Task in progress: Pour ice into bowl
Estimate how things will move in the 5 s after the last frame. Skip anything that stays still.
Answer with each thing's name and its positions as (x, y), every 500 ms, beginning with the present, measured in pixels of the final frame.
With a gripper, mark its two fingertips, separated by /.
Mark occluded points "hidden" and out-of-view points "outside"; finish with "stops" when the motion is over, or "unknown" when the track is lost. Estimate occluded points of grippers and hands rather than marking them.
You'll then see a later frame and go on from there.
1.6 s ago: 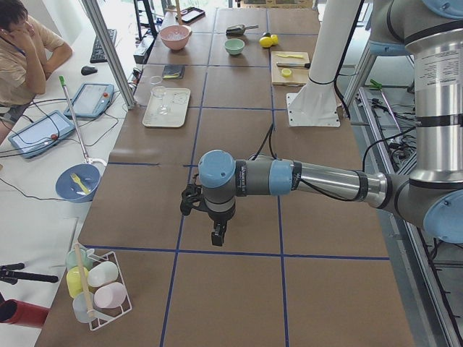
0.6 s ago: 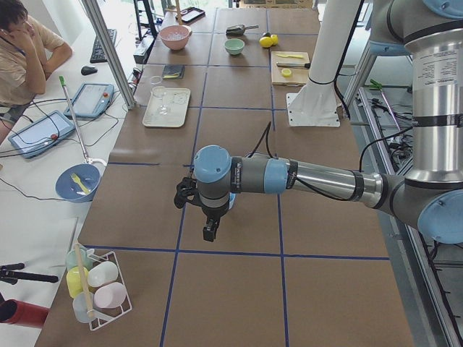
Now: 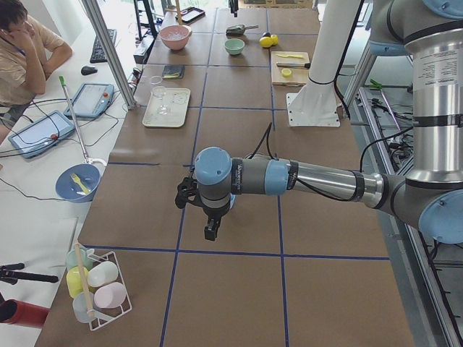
green bowl: (234, 46) (234, 46) (234, 46) (234, 47) (231, 56) (228, 65) (226, 76) (228, 96) (229, 116) stops
robot's left gripper: (214, 235)/(222, 210) (214, 233)/(222, 208) (214, 233)/(222, 207) (214, 232)/(222, 207) (214, 232)/(222, 207) (214, 232)/(222, 207) (210, 230)/(219, 205) (206, 221)/(217, 198) (206, 199)/(219, 179) (212, 192)/(222, 172) (230, 200)/(237, 181)
robot's right gripper: (236, 21)/(233, 17) (231, 35)/(230, 30) (233, 43)/(233, 37) (234, 45)/(234, 42) (233, 44)/(233, 44) (227, 51)/(227, 51) (231, 77)/(232, 77) (237, 103)/(238, 102) (236, 113)/(236, 113) (231, 106)/(234, 104) (226, 79)/(233, 76)

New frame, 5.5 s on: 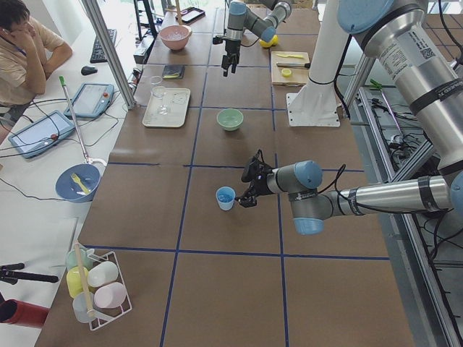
light blue cup: (226, 198) (226, 198) (226, 198) (226, 198) (226, 198) (226, 198) (225, 198) (225, 198) (224, 198) (221, 197) (218, 183)
robot's left gripper: (236, 199)/(243, 180) (235, 202)/(243, 182) (236, 209)/(241, 189) (234, 205)/(238, 186) (230, 204)/(234, 186) (228, 207)/(232, 189) (227, 207)/(231, 190) (224, 208)/(228, 191) (218, 208)/(222, 191) (216, 209)/(219, 193) (212, 196)/(215, 184)

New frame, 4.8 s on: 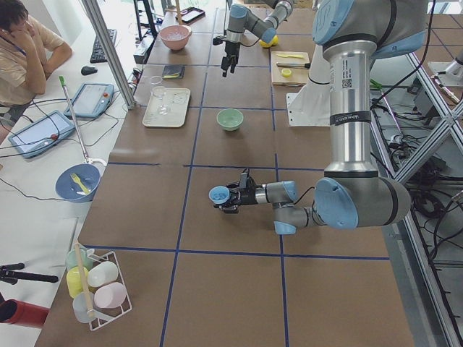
light blue cup: (220, 197) (215, 164) (213, 138) (218, 129) (221, 121) (222, 115) (225, 113) (227, 117) (228, 124) (229, 131) (225, 141)
robot's left gripper: (214, 206)/(217, 193) (207, 173)/(212, 164) (204, 127)/(212, 124) (211, 123)/(219, 126) (214, 120)/(222, 128) (216, 111)/(221, 123) (220, 109)/(224, 121) (220, 115)/(227, 126) (223, 132)/(231, 136) (224, 139)/(227, 134) (221, 151)/(222, 142)

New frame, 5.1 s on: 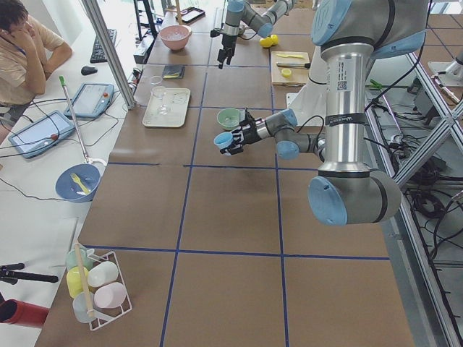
light blue cup: (224, 142) (224, 167) (224, 186) (223, 190) (223, 194) (226, 196) (228, 199) stops
robot's left gripper: (221, 153)/(222, 144) (220, 181)/(223, 169) (217, 196)/(220, 184) (217, 203)/(219, 191) (217, 203)/(219, 191) (218, 205)/(220, 193) (224, 212)/(227, 195) (235, 210)/(241, 194) (250, 217)/(260, 202) (248, 224)/(261, 210) (224, 223)/(238, 210)
robot's right gripper: (221, 70)/(228, 66) (221, 70)/(228, 66) (222, 70)/(229, 66) (222, 70)/(229, 66) (221, 69)/(228, 65) (220, 68)/(228, 64) (221, 68)/(228, 65) (221, 69)/(228, 66) (223, 71)/(230, 67) (233, 81)/(239, 77) (236, 98)/(241, 93)

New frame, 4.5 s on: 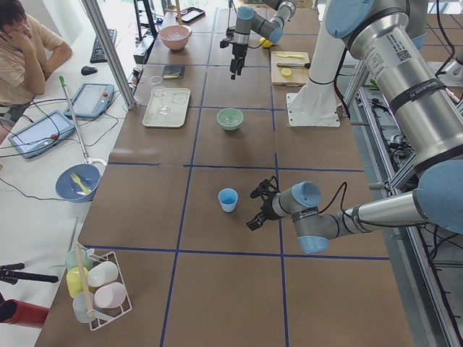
green bowl: (230, 119) (230, 119) (230, 119) (230, 115) (230, 104) (231, 79) (233, 54) (233, 45) (233, 48) stops
robot's left gripper: (248, 224)/(261, 210) (224, 223)/(238, 210) (219, 222)/(233, 209) (218, 223)/(233, 209) (215, 228)/(230, 212) (205, 236)/(219, 217) (195, 233)/(208, 212) (191, 230)/(204, 209) (189, 227)/(202, 207) stops
robot's right gripper: (233, 80)/(239, 76) (236, 98)/(241, 93) (232, 115)/(237, 108) (233, 116)/(235, 114) (233, 98)/(234, 98) (232, 64)/(233, 64) (233, 45)/(233, 45) (235, 41)/(235, 41) (233, 46)/(233, 45) (234, 48)/(234, 47) (230, 37)/(231, 34)

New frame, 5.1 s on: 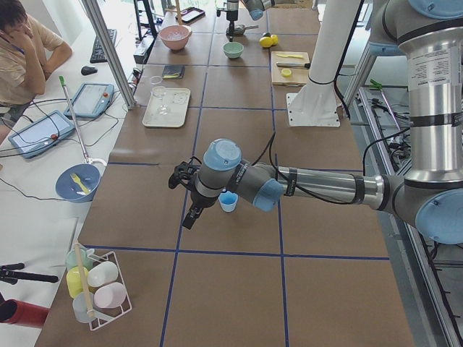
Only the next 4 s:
robot's left gripper: (190, 226)/(203, 205) (183, 218)/(192, 194) (191, 222)/(198, 196) (204, 227)/(209, 201) (203, 234)/(208, 208) (199, 240)/(205, 214) (201, 242)/(206, 216) (206, 245)/(209, 218) (201, 251)/(205, 223)
robot's right gripper: (229, 34)/(230, 32) (224, 17)/(225, 14) (231, 7)/(231, 4) (235, 5)/(235, 1) (238, 7)/(238, 2) (238, 9)/(238, 4) (235, 10)/(234, 5) (232, 12)/(231, 7) (232, 13)/(231, 7)

